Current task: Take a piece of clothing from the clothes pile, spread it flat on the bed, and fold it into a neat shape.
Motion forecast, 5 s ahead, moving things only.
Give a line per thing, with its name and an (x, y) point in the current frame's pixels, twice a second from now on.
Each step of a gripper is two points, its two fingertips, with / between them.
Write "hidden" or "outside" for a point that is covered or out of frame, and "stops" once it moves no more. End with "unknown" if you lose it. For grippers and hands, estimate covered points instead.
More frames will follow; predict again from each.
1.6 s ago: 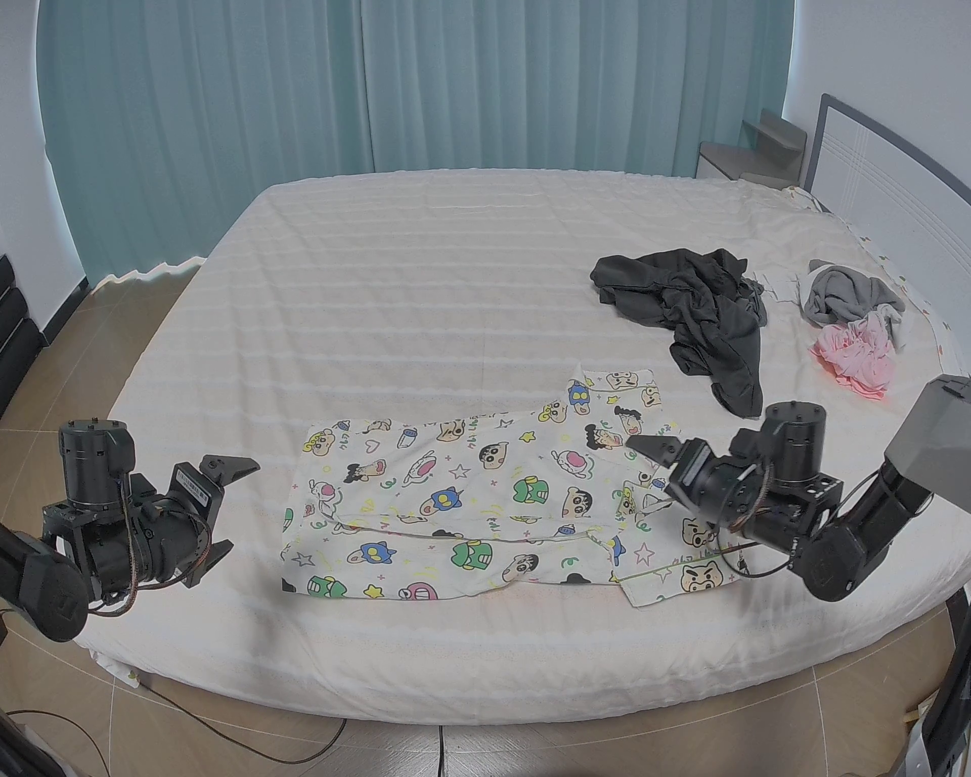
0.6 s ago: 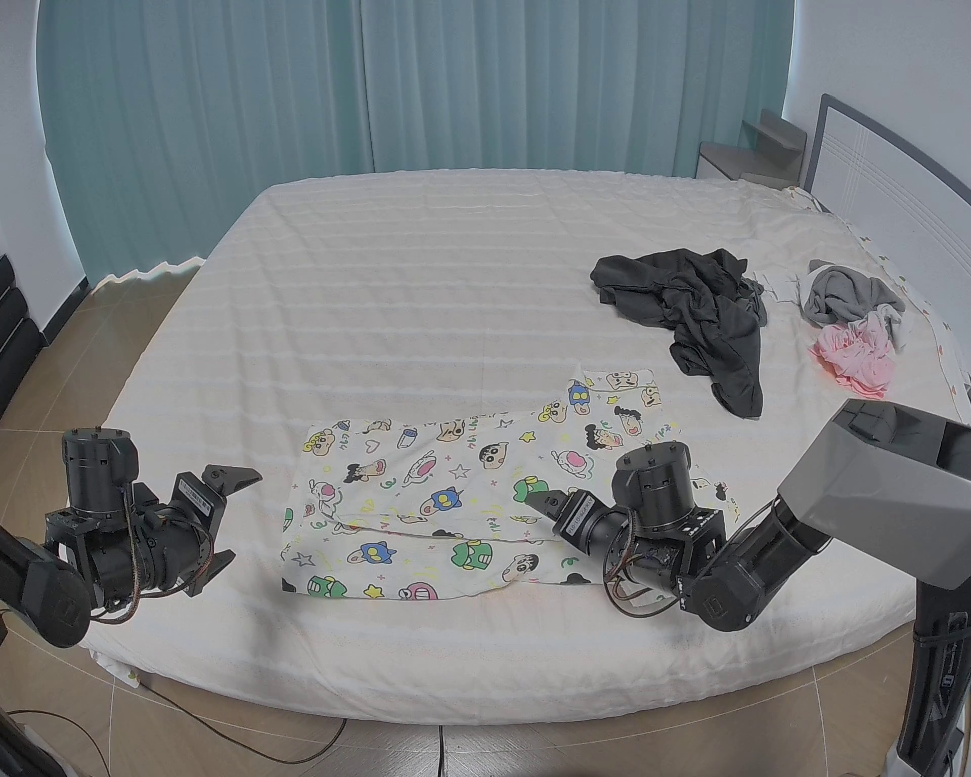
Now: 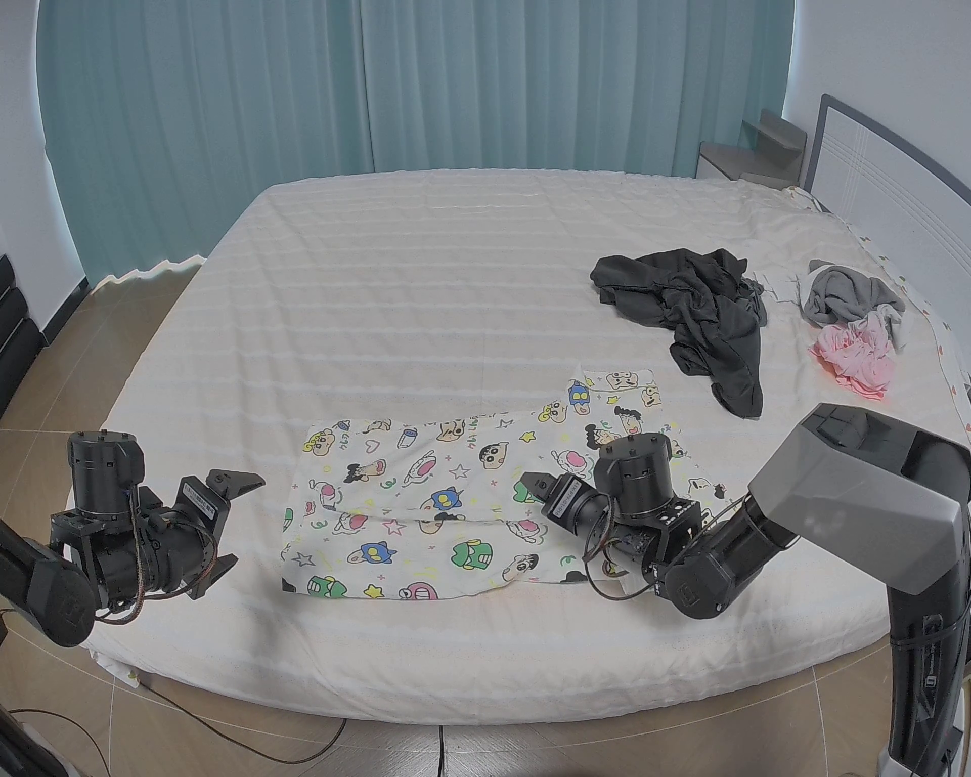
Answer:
robot's left gripper: (232, 554)/(256, 481) (233, 555)/(257, 482) (234, 558)/(258, 485) (241, 564)/(267, 492) (266, 560)/(321, 532) (271, 540)/(326, 535) (288, 552)/(339, 545) (307, 555)/(313, 554) (296, 573)/(298, 573) (290, 587)/(293, 586) (286, 595)/(288, 595)
robot's right gripper: (526, 470)/(581, 508) (524, 448)/(580, 483) (526, 480)/(585, 511) (571, 506)/(629, 538) (668, 516)/(713, 550) (673, 533)/(713, 562) (668, 543)/(709, 570) (666, 546)/(708, 572) (664, 550)/(707, 576) (661, 557)/(705, 581) (661, 558)/(705, 582)

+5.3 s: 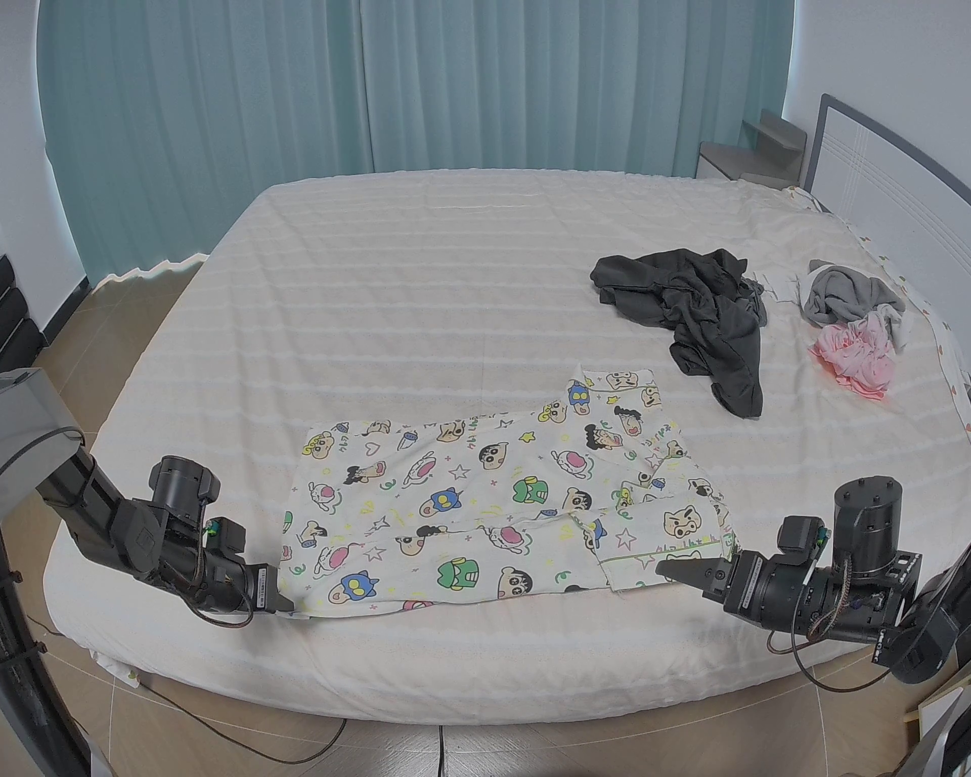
white cartoon-print shirt: (507, 504) (506, 507) (506, 511) (507, 530) (510, 571) (511, 589) (511, 590) (511, 590) (509, 587) stops
robot's left gripper: (286, 604)/(289, 604) (271, 610)/(304, 608) (244, 573)/(295, 542) (227, 548)/(276, 510) (228, 530)/(278, 495) (260, 504)/(314, 485) (285, 504)/(337, 490) (300, 519)/(338, 508) (303, 501)/(305, 501) (302, 479)/(304, 478) (309, 479)/(311, 478)
robot's right gripper: (661, 558)/(705, 583) (660, 560)/(704, 585) (660, 559)/(705, 583) (661, 558)/(706, 581) (661, 558)/(706, 581) (660, 560)/(705, 582) (652, 574)/(699, 593) (649, 577)/(697, 596) (655, 491)/(705, 512) (638, 436)/(688, 456) (622, 441)/(672, 453)

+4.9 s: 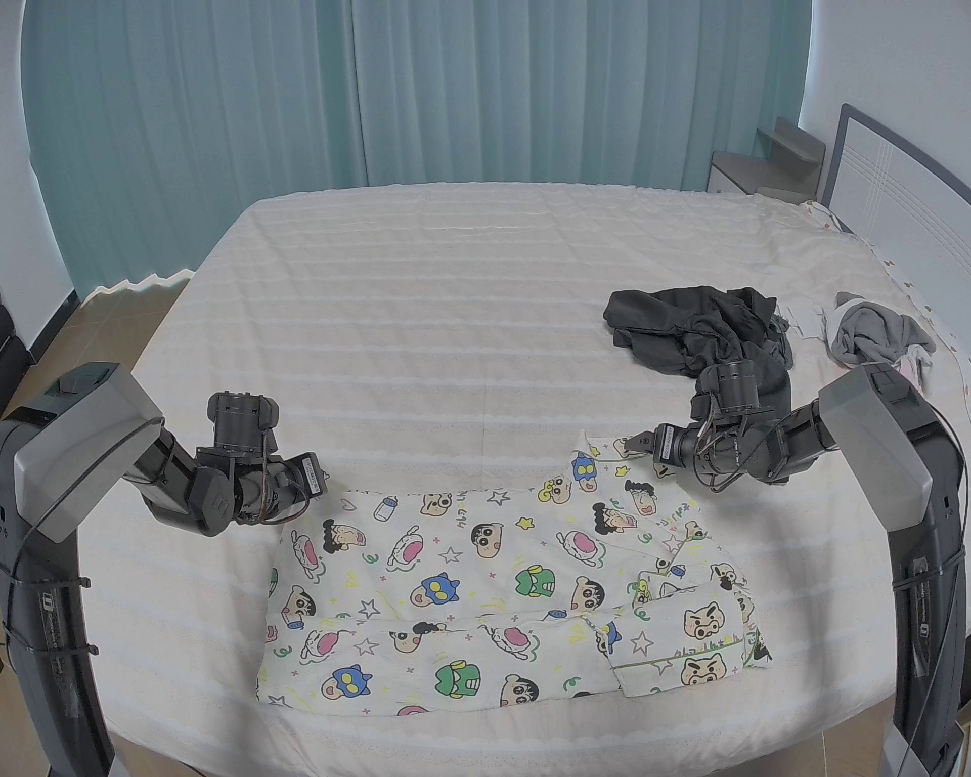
robot's right gripper: (626, 439)/(677, 452) (642, 439)/(645, 440) (645, 403)/(648, 403) (635, 398)/(675, 411) (646, 431)/(691, 445) (625, 444)/(669, 456) (650, 448)/(652, 448) (655, 448)/(657, 449) (658, 450)/(662, 452) (615, 448)/(648, 466) (635, 453)/(637, 453)

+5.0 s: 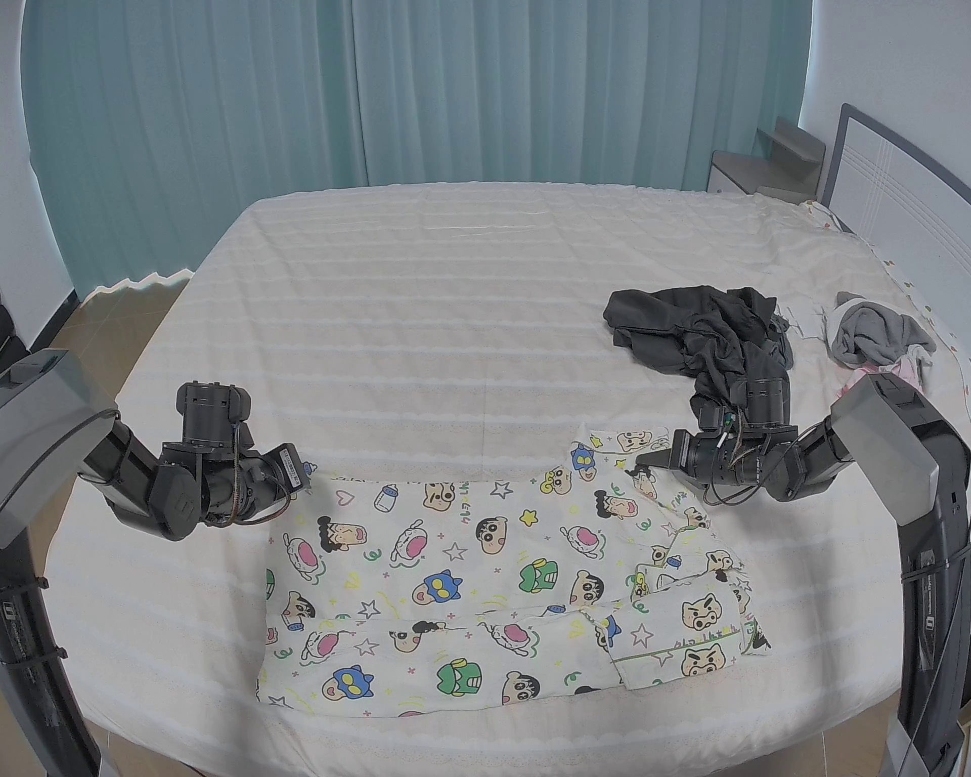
white cartoon-print shirt: (508, 575) (506, 580) (502, 589) (499, 602) (505, 619) (517, 630) stops
robot's left gripper: (295, 475)/(297, 474) (286, 480)/(289, 479) (279, 483)/(281, 482) (269, 513)/(272, 512) (266, 554)/(269, 553) (283, 612)/(286, 612) (288, 632)/(290, 632) (289, 631)/(303, 630) (264, 614)/(322, 601) (264, 569)/(302, 534) (262, 556)/(294, 515)
robot's right gripper: (635, 453)/(637, 453) (654, 453)/(656, 454) (677, 454)/(678, 455) (695, 481)/(696, 482) (702, 512)/(703, 513) (704, 544)/(705, 545) (712, 561)/(713, 561) (718, 568)/(719, 568) (737, 527)/(738, 527) (679, 496)/(717, 509) (649, 511)/(688, 521)

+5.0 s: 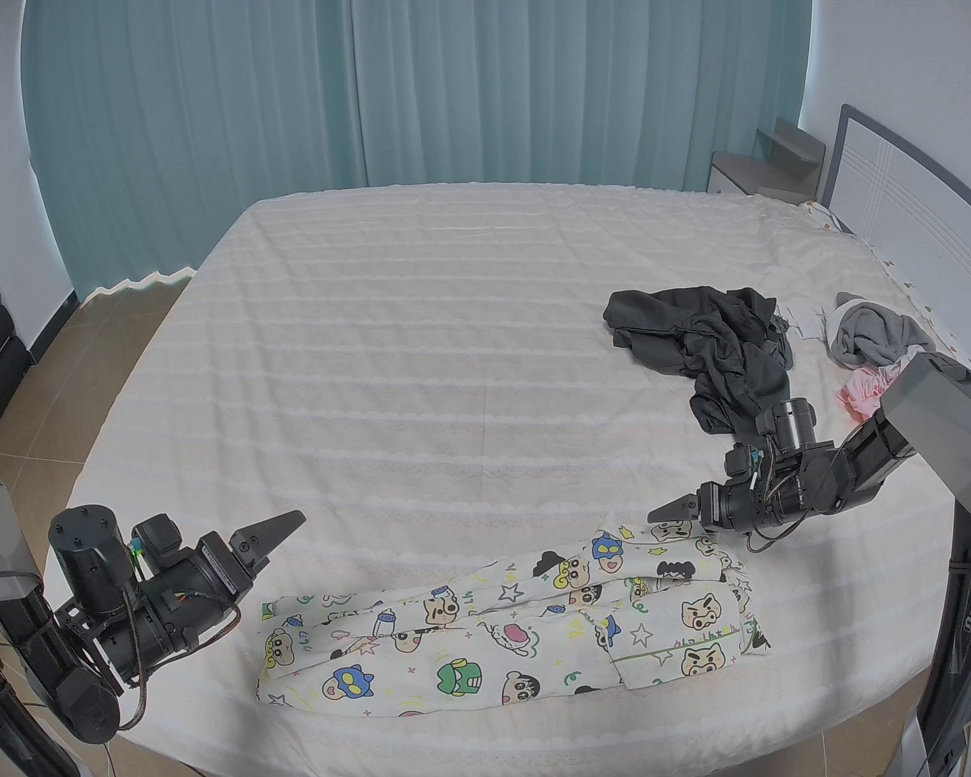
robot's right gripper: (649, 511)/(688, 521) (674, 526)/(676, 526) (690, 508)/(691, 508) (715, 520)/(716, 519) (722, 552)/(723, 551) (721, 566)/(721, 565) (696, 523)/(697, 522) (664, 533)/(678, 529) (659, 490)/(700, 482) (594, 532)/(651, 514) (590, 547)/(643, 528)

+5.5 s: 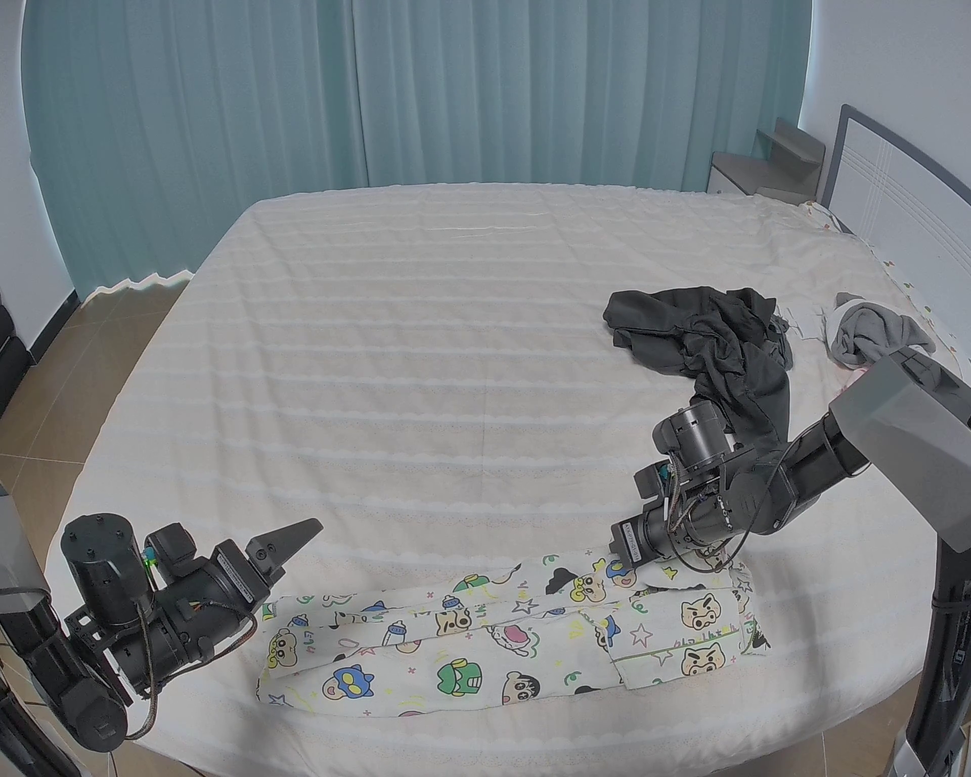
white cartoon-print shirt: (520, 628) (520, 628) (520, 628) (520, 628) (520, 628) (520, 628) (520, 628) (520, 628) (518, 628) (508, 621) (501, 616)
robot's left gripper: (278, 567)/(311, 523) (278, 567)/(311, 523) (278, 567)/(310, 523) (277, 570)/(312, 528) (249, 627)/(294, 588) (239, 641)/(274, 584) (237, 640)/(276, 586) (264, 635)/(295, 602) (271, 607)/(274, 605) (268, 542)/(270, 539) (264, 487)/(266, 484)
robot's right gripper: (610, 540)/(613, 538) (588, 541)/(611, 532) (567, 529)/(633, 520) (607, 559)/(666, 574) (677, 530)/(722, 567) (724, 530)/(755, 570) (725, 541)/(756, 580) (722, 545)/(753, 583) (716, 553)/(749, 589) stops

